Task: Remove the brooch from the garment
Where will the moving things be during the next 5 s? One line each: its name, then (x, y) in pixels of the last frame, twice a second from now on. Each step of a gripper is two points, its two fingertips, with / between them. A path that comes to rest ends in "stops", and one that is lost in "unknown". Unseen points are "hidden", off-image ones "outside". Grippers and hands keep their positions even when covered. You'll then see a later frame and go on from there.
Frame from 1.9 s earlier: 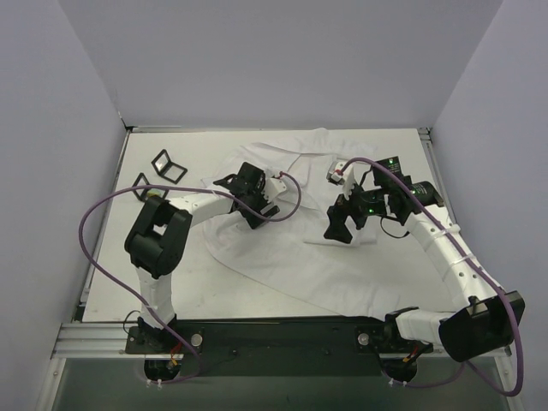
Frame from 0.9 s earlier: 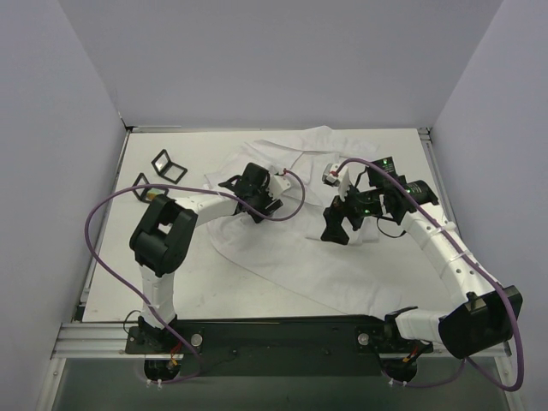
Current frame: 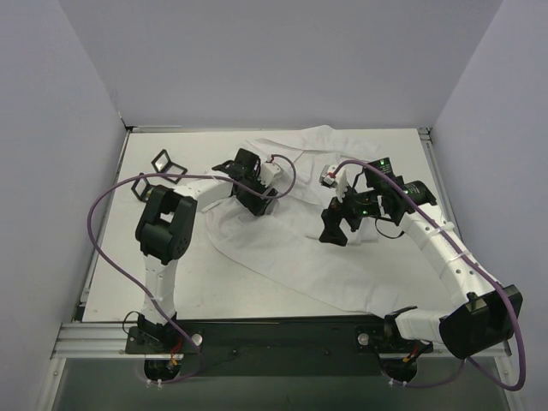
robot's left gripper: (249, 199)/(263, 213) (251, 200)/(262, 210) (252, 201)/(259, 207) (256, 202)/(257, 203) (253, 199)/(261, 204) (254, 201)/(262, 205) (257, 207)/(265, 210) (257, 207)/(269, 212) (258, 205)/(273, 215) (256, 199)/(266, 206) (257, 199)/(266, 206)

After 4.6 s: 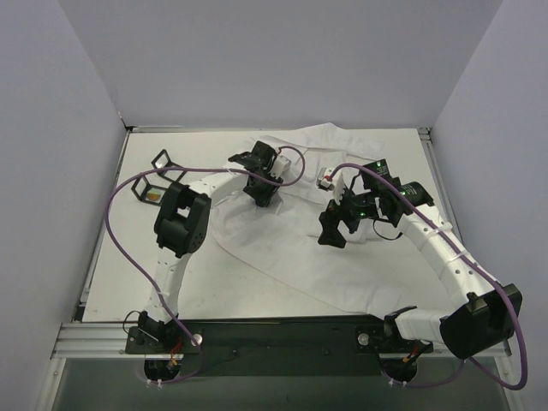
white shirt: (308, 218) (308, 219) (308, 219) (309, 220) (313, 221) (317, 223) stops
robot's left gripper: (256, 199)/(266, 206) (256, 199)/(266, 205) (256, 205)/(265, 209) (260, 194)/(268, 198) (269, 194)/(272, 196) (273, 194)/(272, 197) (277, 198)/(275, 203) (279, 202)/(276, 206) stops
robot's right gripper: (319, 241)/(329, 215) (319, 241)/(329, 215) (317, 242)/(327, 216) (310, 236)/(317, 211) (302, 224)/(305, 198) (290, 215)/(291, 195) (285, 205)/(285, 194) (281, 203)/(280, 192) (279, 207)/(278, 196) (279, 208)/(278, 202) (279, 208)/(279, 206)

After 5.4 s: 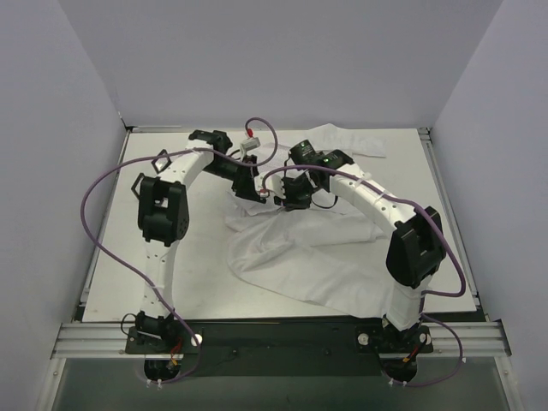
white shirt: (319, 224) (323, 222) (327, 220) (328, 220) (330, 219) (331, 219) (331, 219) (330, 219) (328, 219) (327, 223) (327, 229)
robot's left gripper: (270, 195)/(267, 201) (264, 212)/(269, 219) (267, 193)/(282, 205) (273, 191)/(288, 201) (279, 187)/(296, 197) (285, 181)/(304, 192) (291, 192)/(291, 192) (288, 190)/(288, 190) (266, 174)/(276, 187) (282, 187)/(281, 203) (290, 188)/(290, 203)
robot's right gripper: (287, 210)/(286, 207) (295, 193)/(296, 190) (299, 173)/(300, 171) (298, 174)/(299, 171) (307, 171)/(309, 169) (311, 175)/(313, 173) (311, 184)/(313, 181) (310, 175)/(312, 172) (312, 197)/(312, 194) (309, 201)/(309, 199) (303, 204)/(303, 202)

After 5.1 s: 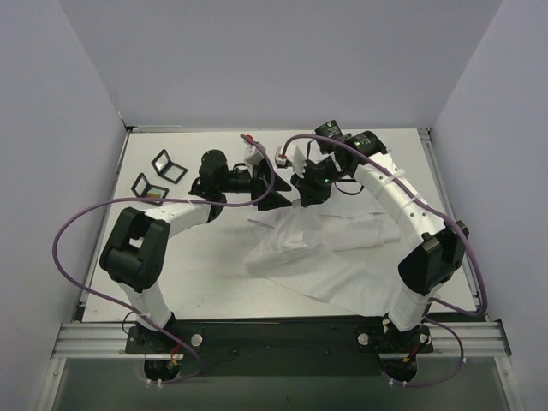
white shirt: (327, 230) (327, 231) (327, 231) (328, 231) (329, 230) (328, 230) (328, 230) (326, 232) (319, 234) stops
robot's left gripper: (292, 188)/(292, 203) (297, 195)/(297, 207) (298, 204)/(298, 205) (299, 202)/(299, 202) (297, 199)/(297, 199) (294, 197)/(294, 197) (293, 196)/(293, 196) (290, 193)/(290, 193) (288, 197)/(288, 197) stops
robot's right gripper: (302, 205)/(303, 202) (300, 208)/(300, 205) (302, 208)/(302, 206) (302, 208)/(303, 201) (311, 200)/(313, 192) (309, 209)/(311, 199) (299, 214)/(300, 212) (300, 216)/(300, 214) (278, 218)/(278, 216) (287, 235)/(287, 222) (300, 243)/(297, 226)

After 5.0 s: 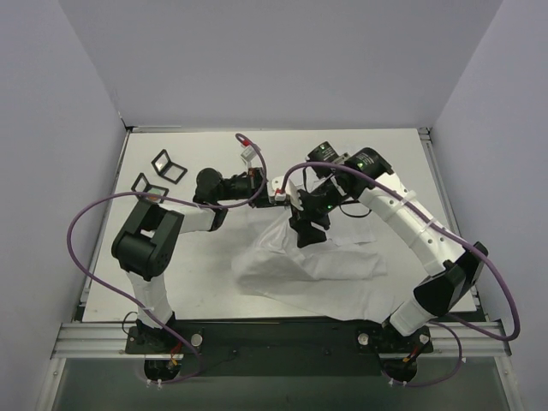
round blue brooch: hidden hidden hidden hidden (295, 199) (295, 199) (295, 199) (294, 199) (295, 201) (302, 209) (311, 211)
robot's left gripper: (290, 201)/(290, 201) (290, 200)/(290, 200) (290, 198)/(290, 198) (291, 197)/(291, 197) (291, 197)/(291, 197) (291, 197)/(291, 197) (291, 197)/(291, 197) (291, 197)/(291, 197) (291, 197)/(290, 198) (289, 191)/(289, 195) (269, 167)/(279, 184)
robot's right gripper: (298, 246)/(295, 229) (269, 235)/(268, 219) (267, 228)/(264, 210) (291, 197)/(293, 184) (306, 194)/(308, 188) (299, 194)/(300, 189) (298, 199)/(299, 196) (297, 200)/(297, 197) (296, 201)/(296, 200) (306, 209)/(307, 207) (315, 210)/(315, 208)

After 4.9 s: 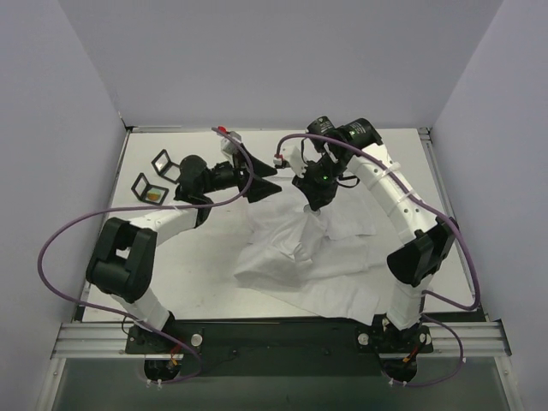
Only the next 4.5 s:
round blue brooch: (312, 211) (310, 211) (301, 215) (302, 215) (304, 220) (302, 224) (300, 226) (299, 223) stops
robot's left gripper: (277, 171)/(282, 187) (240, 156)/(260, 175) (260, 175)/(275, 200) (279, 190)/(287, 218) (291, 197)/(297, 223) (293, 199)/(299, 224) (286, 194)/(293, 217) (292, 202)/(294, 224) (296, 210)/(297, 231) (300, 210)/(299, 228)
robot's right gripper: (314, 209)/(315, 206) (315, 210)/(315, 208) (304, 212)/(305, 211) (306, 213)/(306, 212) (307, 218)/(307, 217) (307, 222)/(308, 221) (300, 222)/(301, 221) stops

